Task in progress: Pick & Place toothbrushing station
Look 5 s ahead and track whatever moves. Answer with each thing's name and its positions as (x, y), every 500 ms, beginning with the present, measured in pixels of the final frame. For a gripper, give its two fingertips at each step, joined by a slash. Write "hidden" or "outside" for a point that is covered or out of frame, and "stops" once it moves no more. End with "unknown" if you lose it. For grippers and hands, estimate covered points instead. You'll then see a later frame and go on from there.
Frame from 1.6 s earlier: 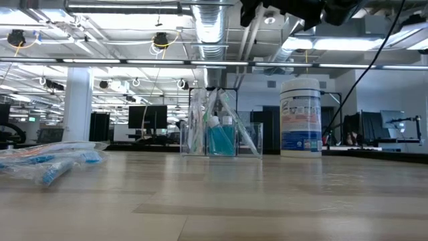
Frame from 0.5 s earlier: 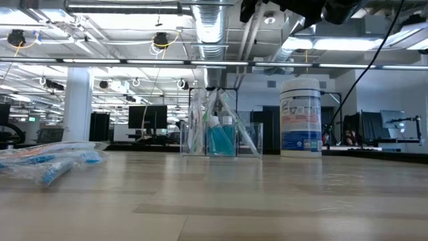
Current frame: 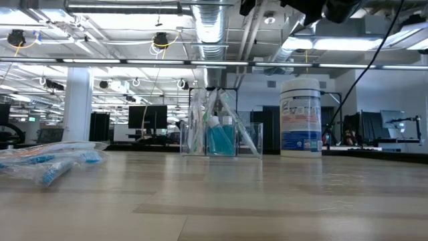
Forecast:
wrapped white and blue toothbrush: hidden hidden hidden hidden (245, 59) (255, 84) (251, 98) (243, 112) (242, 114) (244, 116) (249, 123)
robot's right gripper: outside outside outside (226, 29)/(226, 29) (249, 48)/(249, 48) (259, 65)/(259, 65) (252, 82)/(253, 82) (243, 98)/(243, 98) (241, 103)/(243, 104) (241, 101)/(245, 104) (253, 90)/(258, 96)

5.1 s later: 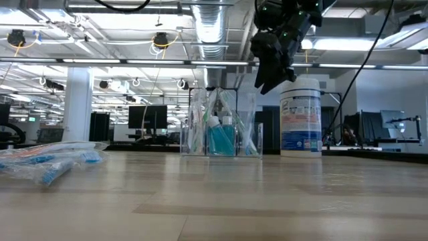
wrapped orange toothbrush: (51, 149) (51, 149) (51, 149) (51, 149) (51, 150) (51, 153) (63, 133) (84, 98) (105, 63) (129, 37) (155, 17)
wrapped turquoise toothbrush: (37, 160) (37, 160) (37, 160) (37, 160) (38, 160) (39, 161) (42, 161) (44, 161) (47, 160) stops
wrapped white and blue toothbrush: (58, 170) (58, 170) (58, 170) (58, 170) (58, 170) (61, 170) (66, 169) (74, 168) (82, 167) stops
wrapped purple toothbrush: (19, 167) (19, 167) (19, 167) (19, 167) (18, 167) (15, 167) (12, 166) (10, 164) (9, 162) stops
robot's left gripper: outside outside (109, 55)/(107, 41) (57, 99)/(57, 88) (38, 134)/(40, 126) (35, 156)/(36, 148) (33, 164)/(34, 160) (69, 128)/(70, 127) (116, 65)/(116, 64) (139, 12)/(139, 11) outside
robot's right gripper: (256, 87)/(261, 93) (260, 69)/(262, 75) (260, 66)/(261, 72) (259, 66)/(260, 72) (259, 66)/(260, 72) (258, 65)/(259, 71) (258, 65)/(259, 71) (257, 64)/(258, 70) (242, 51)/(244, 59) (220, 12)/(220, 22) outside

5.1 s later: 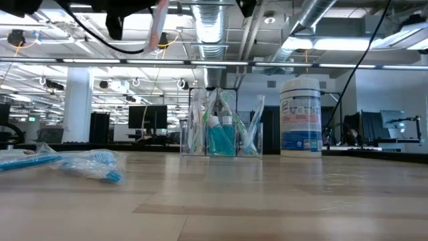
wrapped orange toothbrush: (160, 13) (185, 8) (203, 7) (206, 11) (207, 15) (215, 29) (231, 45) (245, 59) (250, 81) (245, 96) (241, 110)
robot's right gripper: outside outside outside outside outside outside (222, 13)/(222, 13) (246, 38)/(246, 38) (249, 59)/(249, 59) (238, 77)/(238, 77) (235, 89)/(235, 89)

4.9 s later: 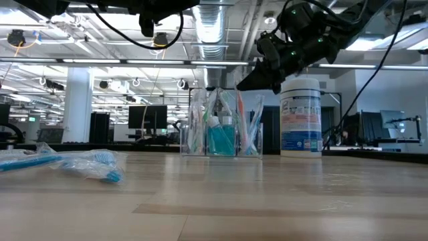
wrapped turquoise toothbrush: (48, 160) (48, 160) (48, 160) (48, 160) (48, 160) (48, 160) (48, 160) (48, 162) (56, 162) (68, 149) (88, 99)
wrapped purple toothbrush: (8, 161) (8, 161) (8, 161) (8, 161) (8, 161) (8, 161) (8, 161) (7, 161) (7, 161) (4, 154) (6, 103)
robot's left gripper: outside outside outside (195, 14)/(196, 6) (162, 54)/(160, 44) (91, 108)/(88, 96) (45, 137)/(45, 128) (35, 170)/(36, 164) (48, 167)/(49, 163) (65, 155)/(65, 155) (108, 93)/(108, 93)
robot's right gripper: (236, 87)/(236, 87) (235, 94)/(236, 95) (239, 98)/(242, 101) (253, 84)/(256, 90) (261, 78)/(261, 85) (264, 74)/(262, 81) stops

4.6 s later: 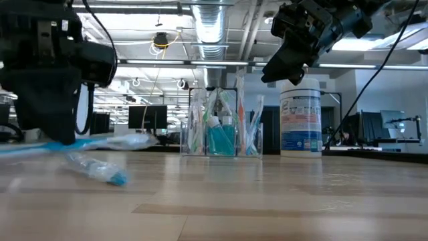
wrapped turquoise toothbrush: (71, 146) (92, 88) (156, 35) (176, 28) (194, 28) (207, 32) (216, 37) (218, 42) (222, 49) (231, 62) (241, 74)
wrapped purple toothbrush: (3, 152) (7, 90) (9, 164) stops
robot's left gripper: (71, 144)/(71, 144) (118, 81)/(118, 81) (162, 27)/(162, 27) (176, 15)/(177, 14) (199, 23)/(200, 22) (208, 25)/(208, 25) (218, 28)/(218, 27) (218, 28)/(218, 28) (206, 37)/(208, 33) (194, 29)/(196, 24) (194, 28)/(195, 24)
robot's right gripper: (263, 73)/(262, 80) (261, 71)/(260, 78) (240, 55)/(239, 63) (216, 19)/(215, 30) (217, 1)/(215, 13) (217, 0)/(215, 12) (217, 1)/(215, 13) (216, 7)/(216, 8) (218, 18)/(218, 18) (232, 35)/(232, 35) (235, 51)/(235, 51)

